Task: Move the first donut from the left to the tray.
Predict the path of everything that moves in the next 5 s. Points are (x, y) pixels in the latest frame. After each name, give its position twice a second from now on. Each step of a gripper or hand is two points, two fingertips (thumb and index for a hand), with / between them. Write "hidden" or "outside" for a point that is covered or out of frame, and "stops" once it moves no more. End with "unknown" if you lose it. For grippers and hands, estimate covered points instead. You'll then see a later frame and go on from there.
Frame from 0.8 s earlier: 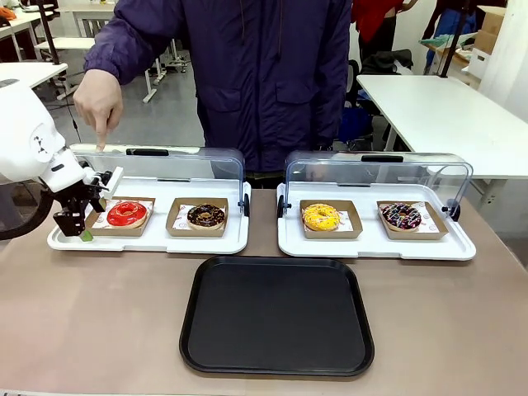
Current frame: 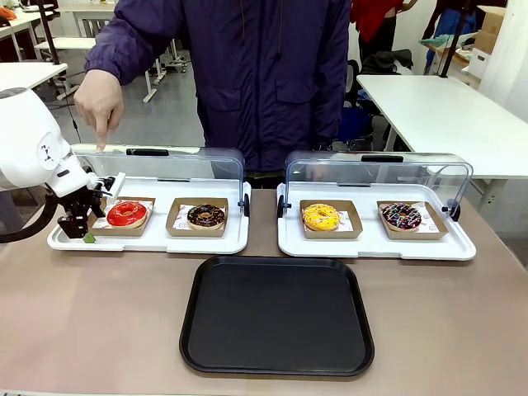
red donut in cardboard box: (121, 216) (121, 216) (124, 214) (125, 204) (126, 195) (132, 190) (172, 211) (188, 218) (194, 221) (235, 247) (273, 292)
human hand on the left: (112, 129)/(101, 150) (112, 129)/(101, 150) (111, 129)/(101, 150) (150, 147)/(142, 163) (189, 166)/(182, 176) (211, 173)/(205, 182) stops
robot's left gripper: (95, 235)/(100, 227) (95, 232)/(96, 231) (95, 232)/(95, 232) (94, 232)/(95, 232) (100, 219)/(101, 218) (105, 214)/(105, 213) (141, 234)/(142, 233) (159, 240)/(159, 239) (160, 240)/(160, 240) (210, 272)/(210, 271) (242, 320)/(243, 319)

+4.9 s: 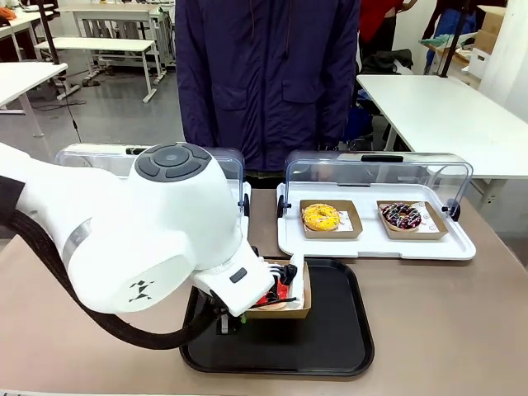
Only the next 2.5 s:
red donut in cardboard box: (273, 290) (273, 300) (272, 310) stops
robot's left gripper: (241, 315)/(241, 314) (243, 333)/(243, 332) (244, 343)/(244, 342) (245, 347)/(247, 331) (238, 340)/(242, 298) (227, 338)/(232, 286)

